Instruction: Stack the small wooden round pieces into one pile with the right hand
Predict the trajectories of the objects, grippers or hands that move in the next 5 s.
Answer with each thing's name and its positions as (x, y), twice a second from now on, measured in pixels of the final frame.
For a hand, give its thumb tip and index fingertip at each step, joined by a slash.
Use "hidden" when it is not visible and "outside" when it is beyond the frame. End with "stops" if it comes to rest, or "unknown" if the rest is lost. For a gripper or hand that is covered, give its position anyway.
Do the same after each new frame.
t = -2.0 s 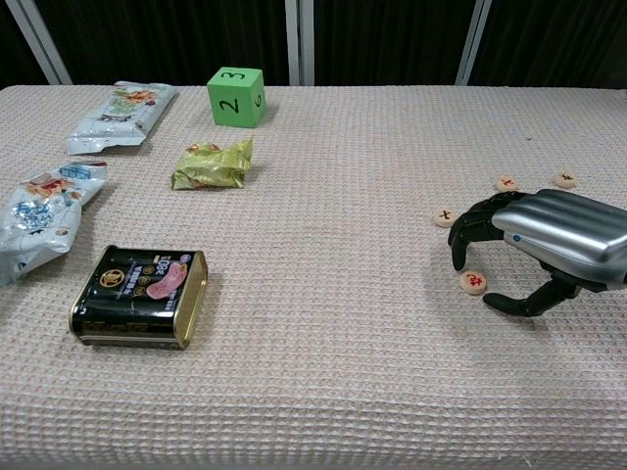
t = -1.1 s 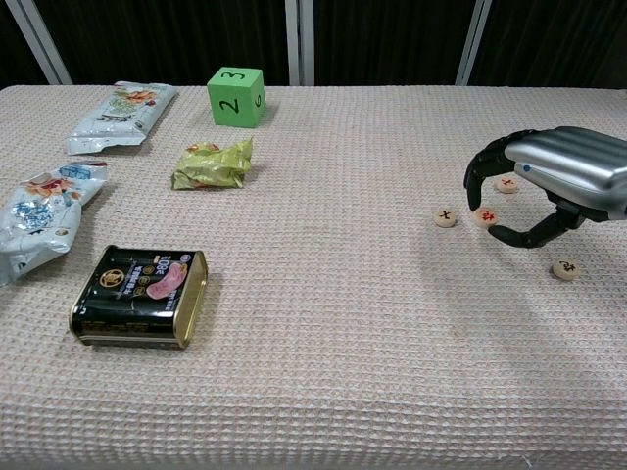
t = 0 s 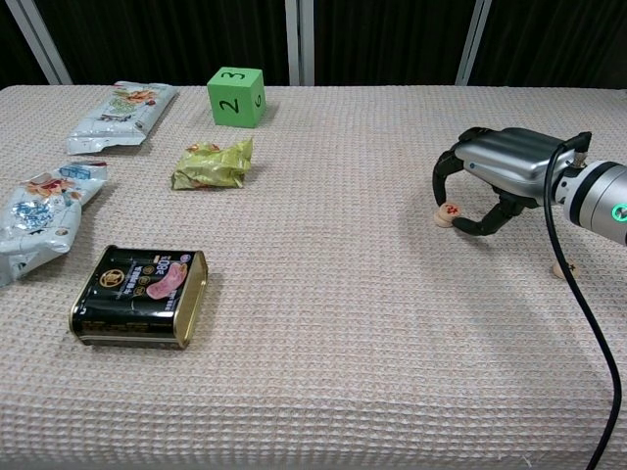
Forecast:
round wooden piece with red character: hidden hidden (506, 184) (506, 184) (506, 183) (501, 172) (458, 194) (451, 204) stops
right robot hand: (455, 222)/(442, 204) (451, 222)/(437, 205) (475, 206)/(455, 184) (526, 200)/(507, 170) (513, 193)/(499, 172) (506, 179)/(497, 162) (467, 201)/(452, 183) (459, 211)/(445, 193) (460, 212)/(445, 194) (467, 206)/(447, 185) (572, 182)/(554, 161)

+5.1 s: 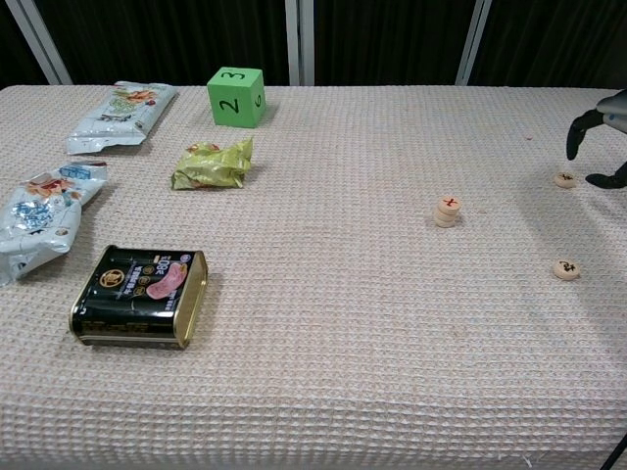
round wooden piece with black character: (565, 180) (565, 180) (564, 179) (537, 165) (478, 178) (454, 192) (452, 198) stops
right robot hand: (588, 178)/(571, 158) (580, 187)/(567, 170) (567, 187)/(557, 172) (539, 174)/(528, 158) (482, 189)/(468, 172) (460, 203)/(444, 186) (457, 207)/(441, 191) (460, 211)/(437, 189) (542, 205)/(515, 172) (586, 265)/(556, 230) (577, 281)/(548, 254)

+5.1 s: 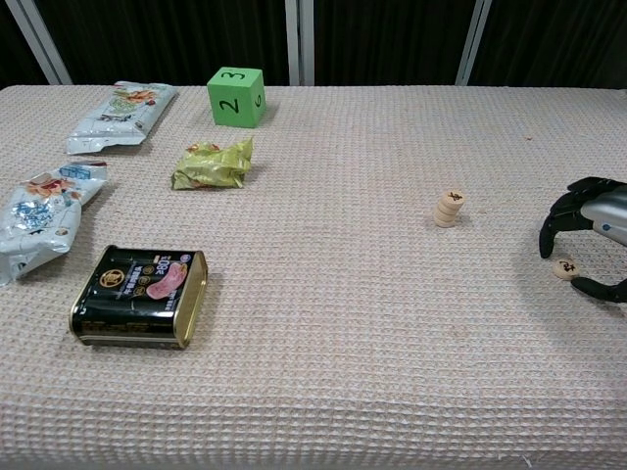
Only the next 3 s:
round wooden piece with black character: (566, 269) (548, 205) (502, 189) (459, 190) stops
right robot hand: (573, 281)/(545, 257) (553, 216)/(534, 199) (507, 199)/(490, 184) (465, 199)/(448, 185) (461, 199)/(442, 186) (468, 195)/(445, 179) outside

